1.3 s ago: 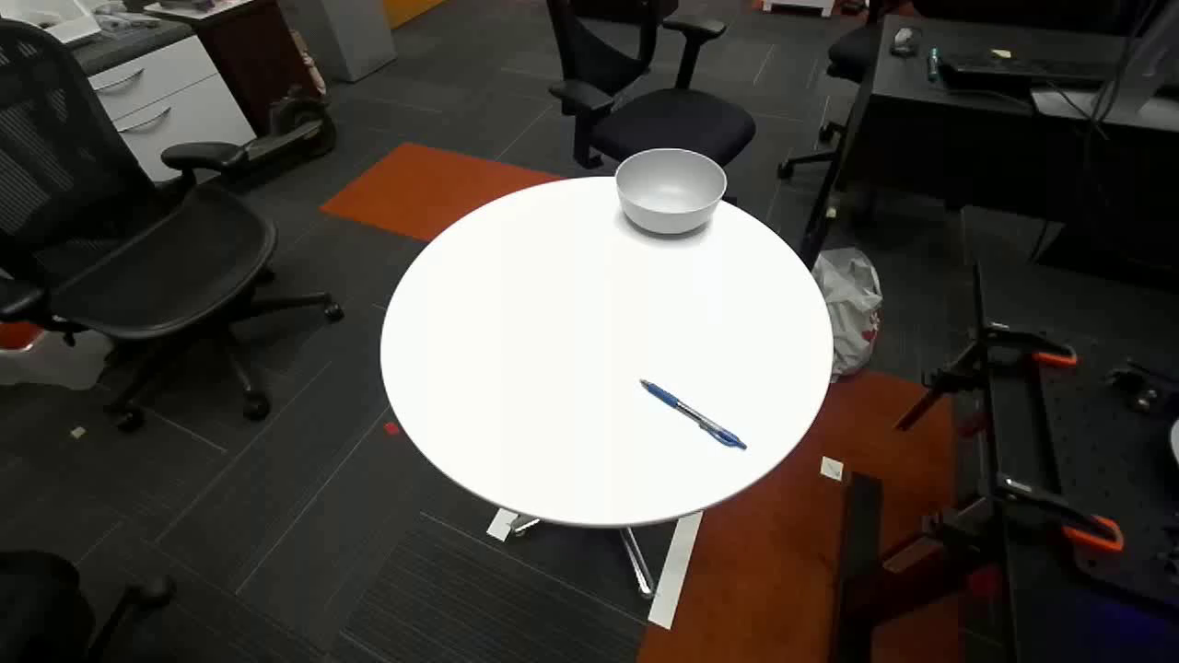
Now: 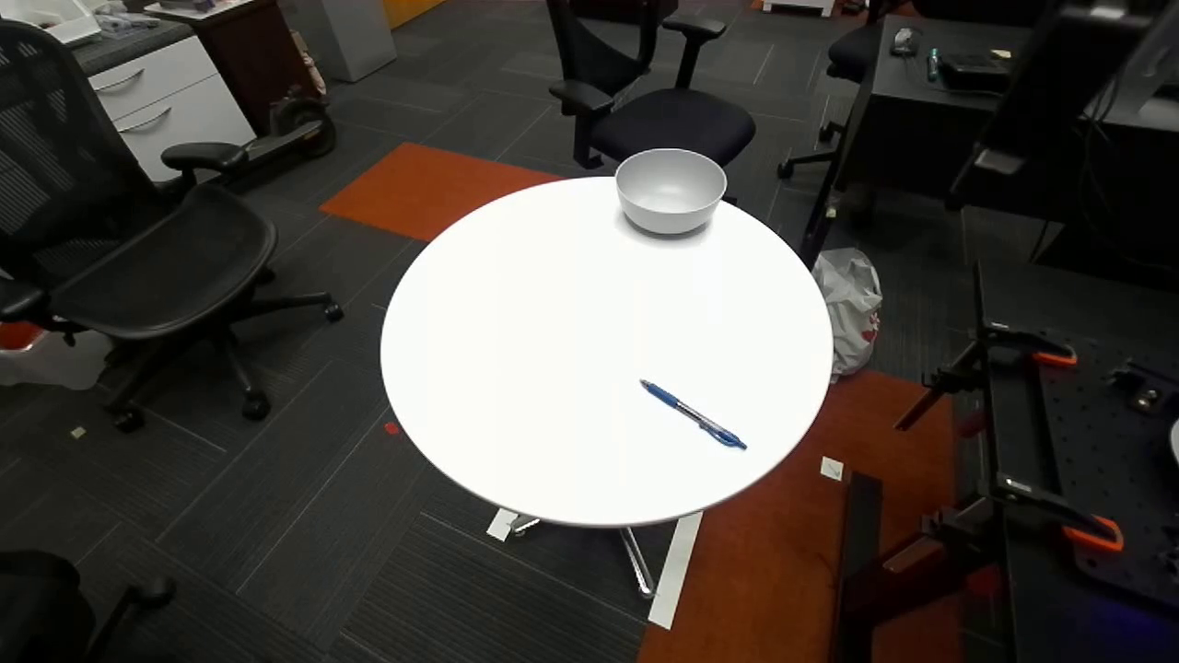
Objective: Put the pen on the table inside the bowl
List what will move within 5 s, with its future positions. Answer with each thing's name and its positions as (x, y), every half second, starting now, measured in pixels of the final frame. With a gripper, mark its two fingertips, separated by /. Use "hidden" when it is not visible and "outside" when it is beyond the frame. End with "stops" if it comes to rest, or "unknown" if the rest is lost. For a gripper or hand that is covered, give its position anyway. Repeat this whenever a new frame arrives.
blue pen: (693, 414) (693, 414) (693, 414) (693, 414) (693, 414) (693, 414) (693, 414) (693, 414) (693, 414) (693, 409) (681, 279)
gripper: (1015, 101)/(973, 187) (854, 237)/(808, 310) (758, 291)/(714, 352) (715, 317)/(670, 374) (701, 342)/(657, 397) (703, 357)/(661, 409) (706, 368)/(666, 420) (709, 373)/(669, 425) (701, 395)/(681, 421) (690, 405)/(685, 412) (670, 280)/(664, 285)

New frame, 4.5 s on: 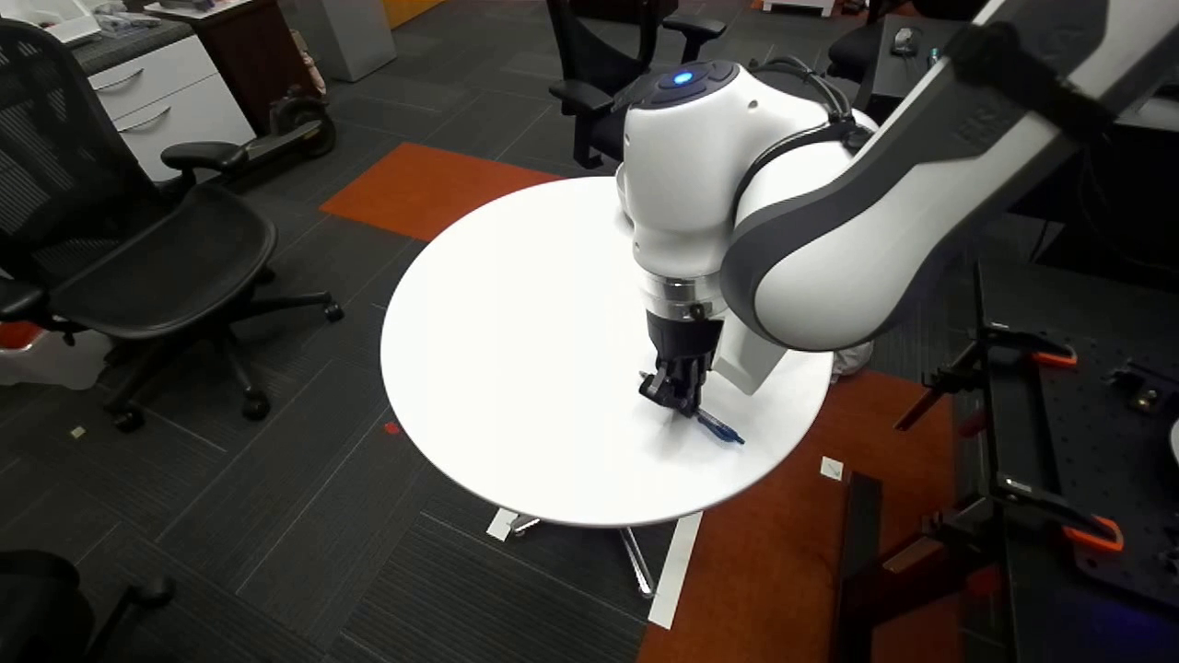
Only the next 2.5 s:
blue pen: (693, 409) (680, 269) (689, 165) (682, 126) (673, 132) (671, 187)
gripper: (690, 403)/(685, 410) (670, 269)/(664, 273) (686, 151)/(679, 153) (682, 108)/(674, 110) (676, 117)/(668, 119) (678, 126)/(643, 135)

